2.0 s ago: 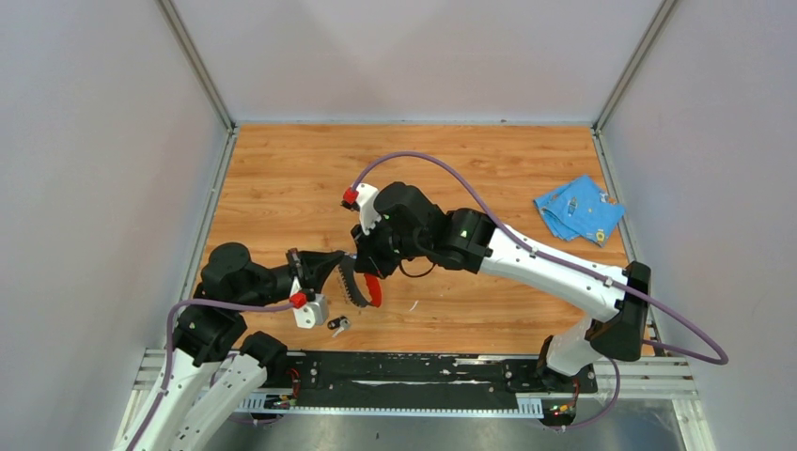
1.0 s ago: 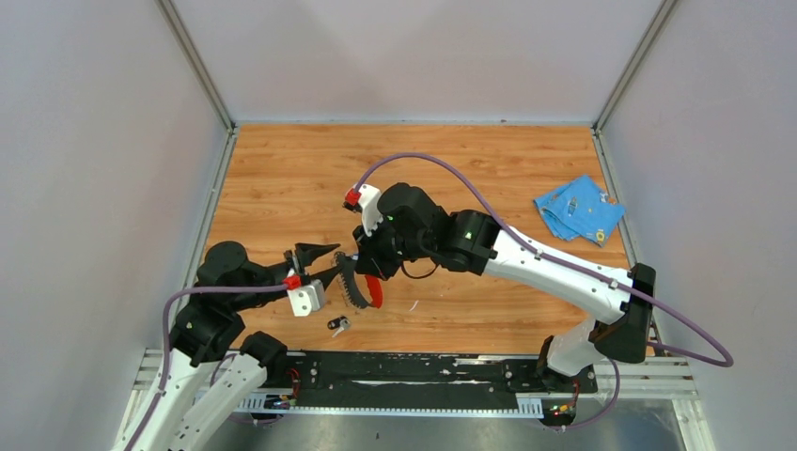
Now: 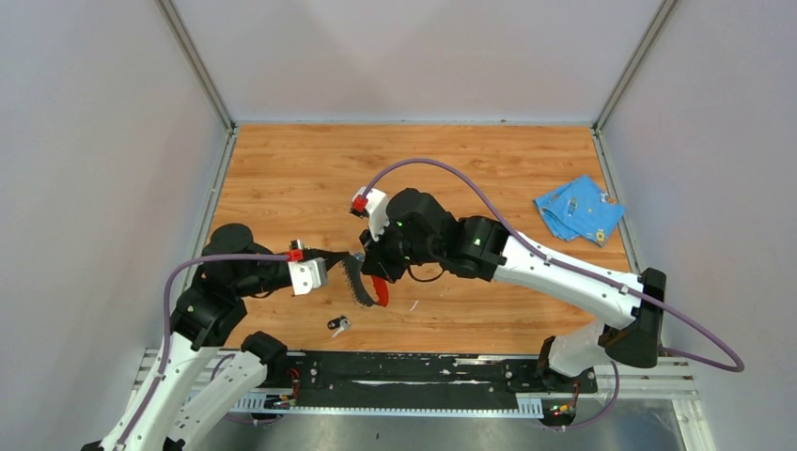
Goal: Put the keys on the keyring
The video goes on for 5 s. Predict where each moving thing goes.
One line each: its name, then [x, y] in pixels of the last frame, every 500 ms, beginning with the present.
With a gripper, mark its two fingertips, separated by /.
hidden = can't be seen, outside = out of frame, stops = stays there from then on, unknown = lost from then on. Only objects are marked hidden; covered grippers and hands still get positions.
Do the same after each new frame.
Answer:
metal keyring holder with red handle: [365, 283] [364, 282] [366, 280] [366, 278] [364, 277] [364, 282] [365, 294] [368, 306] [372, 323] [366, 325] [365, 326]
robot's left gripper: [349, 253]/[349, 253] [347, 246]/[351, 267] [352, 255]/[353, 260] [353, 251]/[354, 255] [347, 238]/[347, 238] [342, 242]/[350, 273] [347, 260]/[349, 276] [344, 269]/[344, 294] [341, 276]/[339, 300] [343, 290]/[341, 308] [341, 302]/[340, 309]
robot's right gripper: [363, 269]/[363, 269] [363, 267]/[363, 267] [366, 268]/[366, 268] [366, 267]/[366, 267] [365, 268]/[365, 268] [366, 268]/[366, 268] [365, 284]/[365, 284] [370, 294]/[370, 294] [373, 311]/[373, 311] [365, 313]/[365, 313] [365, 314]/[365, 314]

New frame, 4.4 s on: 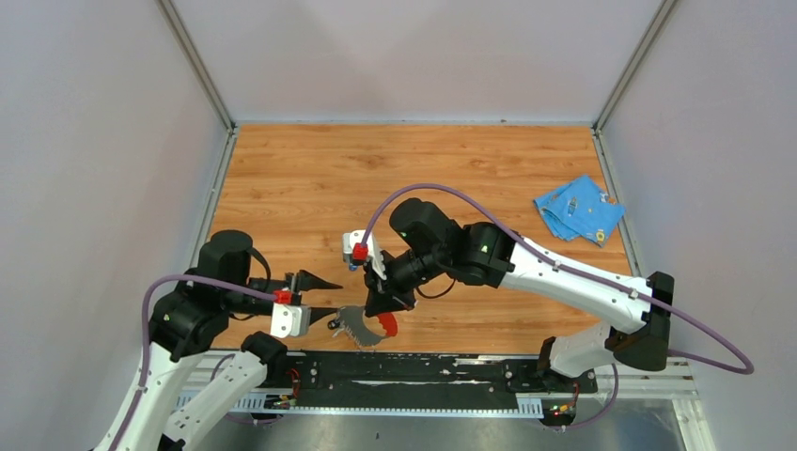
metal keyring holder with red handle: [366, 325] [365, 326] [364, 326] [359, 322] [353, 316] [347, 310] [347, 308] [349, 307] [351, 304] [353, 301] [355, 298]
robot's left gripper: [343, 288]/[341, 308] [341, 301]/[340, 309] [341, 306]/[341, 306] [339, 305]/[339, 305] [341, 303]/[341, 303] [345, 300]/[345, 300] [347, 293]/[347, 293] [349, 288]/[349, 288] [348, 288]/[348, 288] [348, 286]/[348, 286] [348, 283]/[346, 298]
robot's right gripper: [366, 313]/[366, 313] [365, 314]/[365, 314] [364, 314]/[363, 313] [362, 317]/[361, 310] [358, 297]/[358, 269] [363, 293]/[361, 270] [353, 298]/[351, 277] [348, 291]/[348, 284] [349, 288]/[350, 279] [350, 284]/[350, 284] [355, 278]/[355, 278]

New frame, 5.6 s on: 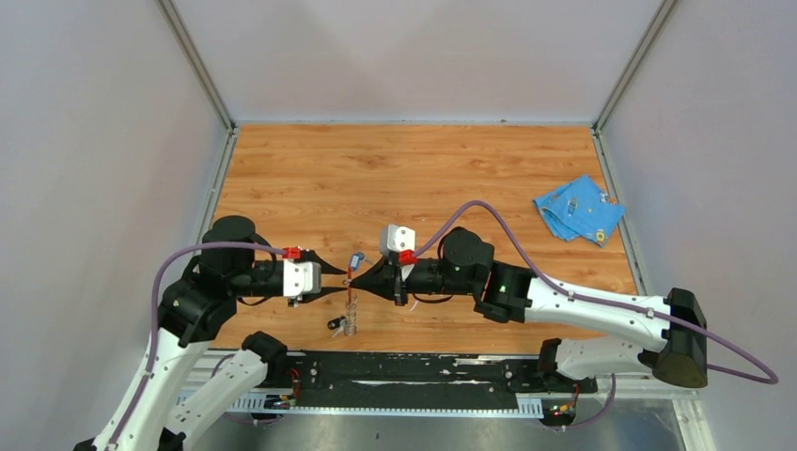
metal keyring holder with red handle: [351, 303] [356, 300] [356, 300] [355, 298] [352, 294] [347, 285] [335, 281] [337, 278] [337, 275] [335, 280] [334, 282]
robot's left gripper: [348, 273]/[348, 287] [351, 281]/[350, 286] [351, 284]/[351, 284] [347, 278]/[347, 278] [346, 280]/[346, 280] [344, 264]/[344, 264] [331, 261]/[331, 261] [328, 265]/[328, 265] stops
robot's right gripper: [350, 282]/[350, 282] [350, 283]/[350, 283] [351, 282]/[351, 282] [352, 286]/[352, 280] [367, 284]/[371, 265] [389, 321]/[392, 302] [345, 325]/[349, 308] [339, 321]/[342, 308] [338, 323]/[341, 309] [340, 329]/[343, 316] [340, 321]/[341, 321]

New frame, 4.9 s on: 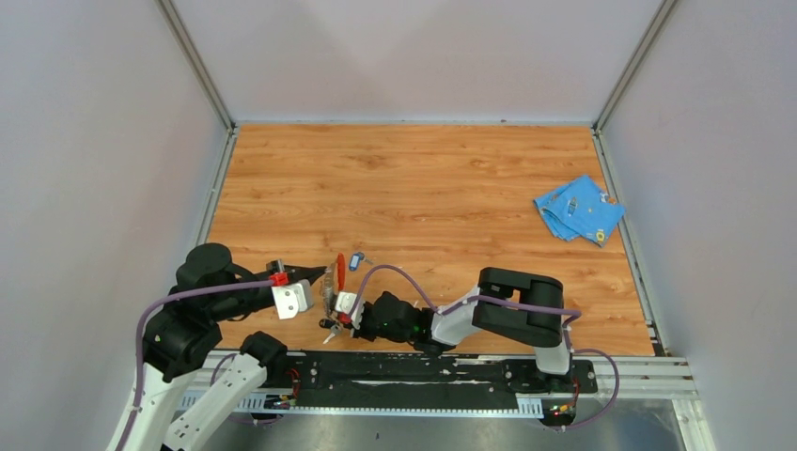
key with black tag: [329, 329] [329, 329] [329, 329] [329, 329] [328, 330] [327, 330] [327, 330] [327, 330] [327, 330] [325, 331] [367, 325]
robot's right gripper: [340, 321]/[341, 321] [340, 330]/[344, 315] [349, 335]/[350, 321] [339, 329]/[340, 319] [336, 327]/[338, 321] [337, 324]/[337, 324] [341, 323]/[343, 316] [340, 325]/[340, 304] [336, 329]/[334, 315] [333, 325]/[333, 325] [361, 325]/[361, 325]

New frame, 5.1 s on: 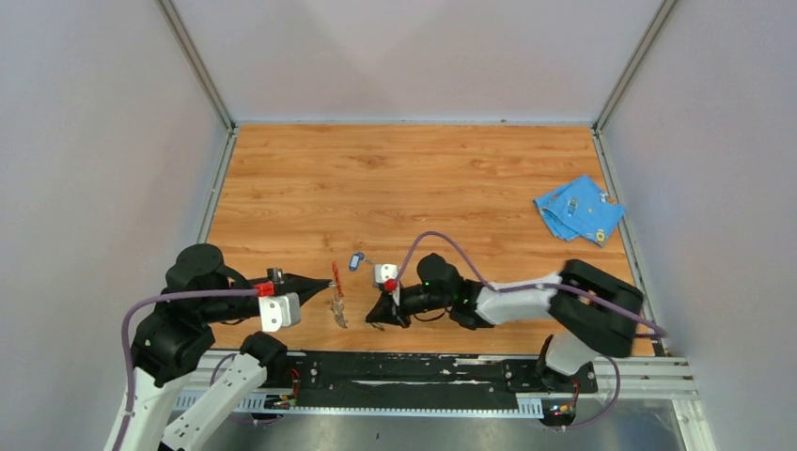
metal keyring holder with red handle: [337, 297] [353, 299] [361, 302] [364, 303] [367, 306] [367, 306] [364, 305] stops
key with black tag: [375, 324] [398, 285] hidden hidden hidden hidden hidden hidden hidden hidden hidden
robot's left gripper: [333, 282]/[333, 282] [352, 288]/[352, 288] stops
robot's right gripper: [365, 320]/[365, 320] [400, 274]/[400, 274] [389, 266]/[389, 266] [377, 286]/[377, 286] [373, 292]/[373, 292] [370, 287]/[370, 287] [366, 285]/[366, 285] [366, 288]/[366, 288] stops

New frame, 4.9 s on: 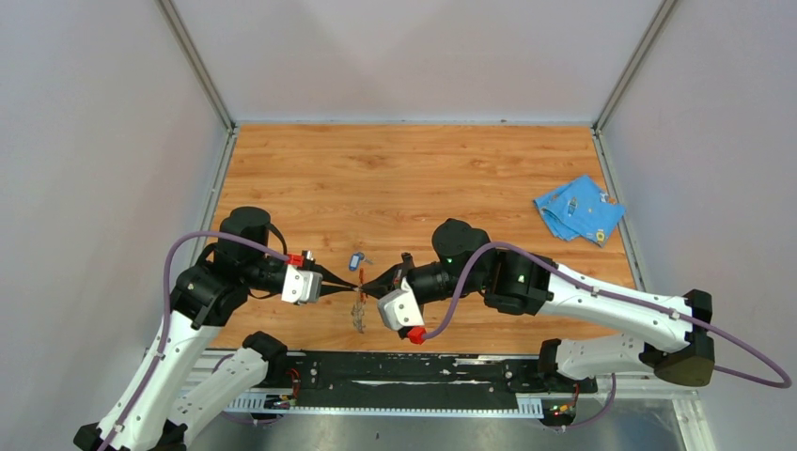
metal keyring holder with red handle: [360, 301] [359, 303] [358, 302] [357, 303] [356, 305] [355, 306] [353, 307] [353, 309] [355, 309] [358, 300] [361, 275]
key with black tag: hidden hidden hidden hidden hidden hidden hidden hidden [348, 298] [349, 287] [350, 260]
robot's left gripper: [358, 288]/[358, 288] [357, 287]/[357, 287] [356, 286]/[356, 286] [354, 288]/[354, 288] [353, 291]/[353, 291] [352, 292]/[352, 292] [351, 291]/[351, 291] [351, 292]/[351, 292] [351, 294]/[351, 294] [353, 288]/[353, 288] [354, 264]/[354, 264]
robot's right gripper: [361, 290]/[361, 290] [358, 289]/[358, 289] [356, 287]/[356, 287] [351, 286]/[351, 286] [347, 289]/[346, 288] [344, 289]/[341, 282] [343, 288]/[340, 278] [345, 285]/[340, 272] [351, 272]/[345, 255] [361, 255]/[358, 234] [364, 264]/[362, 248]

